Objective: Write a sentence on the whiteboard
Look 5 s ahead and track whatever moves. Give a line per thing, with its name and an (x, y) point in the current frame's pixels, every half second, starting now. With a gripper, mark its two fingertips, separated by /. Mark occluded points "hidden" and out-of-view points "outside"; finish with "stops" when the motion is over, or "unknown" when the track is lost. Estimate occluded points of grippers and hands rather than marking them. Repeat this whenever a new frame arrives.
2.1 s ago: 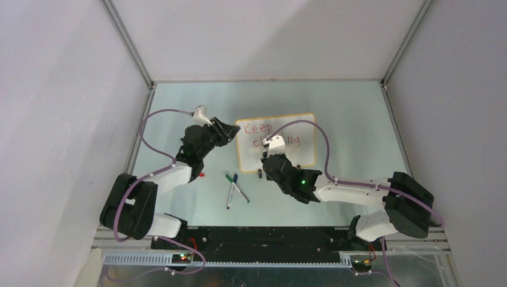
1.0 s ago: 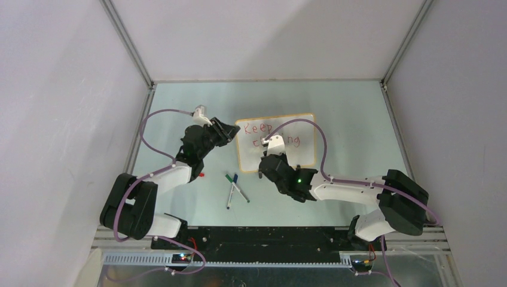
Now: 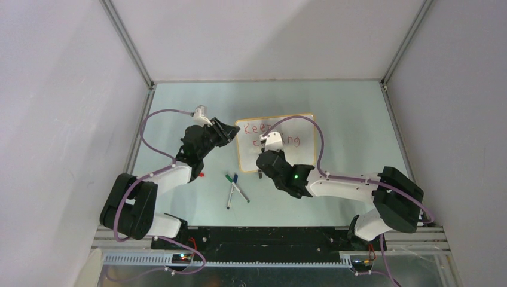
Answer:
red marker: (263, 155) (262, 154) (261, 154) (263, 153) (266, 151) (267, 148) (269, 146) (269, 147) (269, 148) stops

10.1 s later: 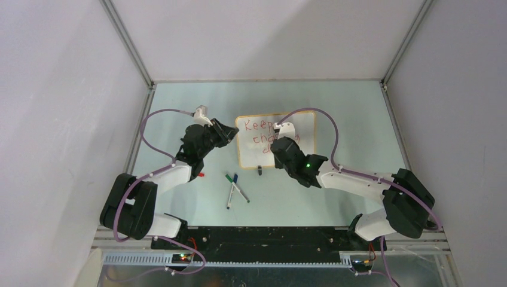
red marker: (276, 145) (278, 144) (281, 144) (286, 148) (288, 150) stops
robot's left gripper: (235, 130)/(237, 129) (235, 130)/(237, 129) (230, 130)/(235, 128) (220, 76)/(235, 73) (222, 94)/(237, 88) (232, 108)/(249, 105) (217, 113)/(234, 115) (215, 127)/(231, 128) (225, 137)/(239, 140) (233, 131)/(243, 135) (236, 124)/(240, 127)

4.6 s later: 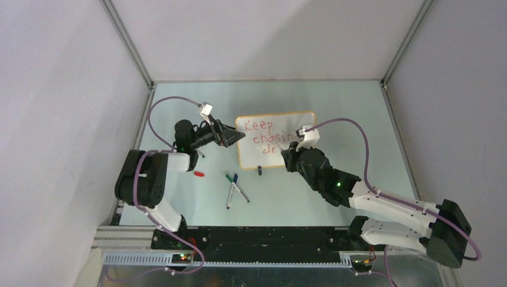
red marker: (286, 153) (286, 153) (286, 153) (284, 154) (284, 154) (293, 151) (306, 147) (305, 150) (291, 158) (284, 164) (285, 163)
robot's left gripper: (236, 129)/(244, 133) (236, 121)/(240, 125) (238, 119)/(241, 122) (241, 121)/(242, 122) stops
robot's right gripper: (283, 151)/(284, 151) (283, 152)/(284, 151) (283, 152)/(284, 152) (282, 152)/(283, 152) (281, 153)/(282, 152) (282, 152)/(283, 152) (315, 139)/(317, 140) (299, 150)/(300, 149) (287, 158)/(288, 157) (282, 164)/(284, 163) (283, 163)/(285, 163)

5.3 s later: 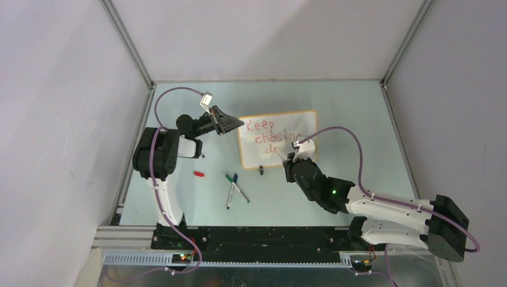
red marker: (286, 162) (287, 162) (288, 162) (285, 161) (287, 154) (286, 152) (285, 150) stops

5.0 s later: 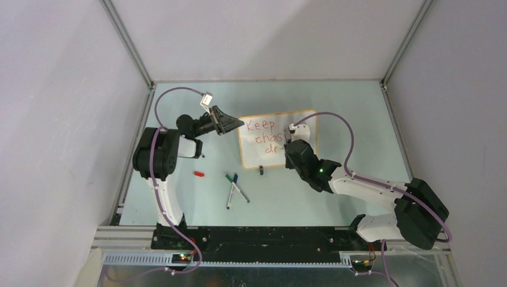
robot's right gripper: (287, 153)/(289, 153) (287, 150)/(288, 150) (285, 151)/(287, 151) (284, 152)/(285, 152) (285, 156)/(287, 156) (288, 156)/(290, 155) (291, 148)/(292, 147) (294, 138)/(295, 138) (287, 155)/(288, 154) (286, 153)/(288, 152) (289, 151)/(290, 150)

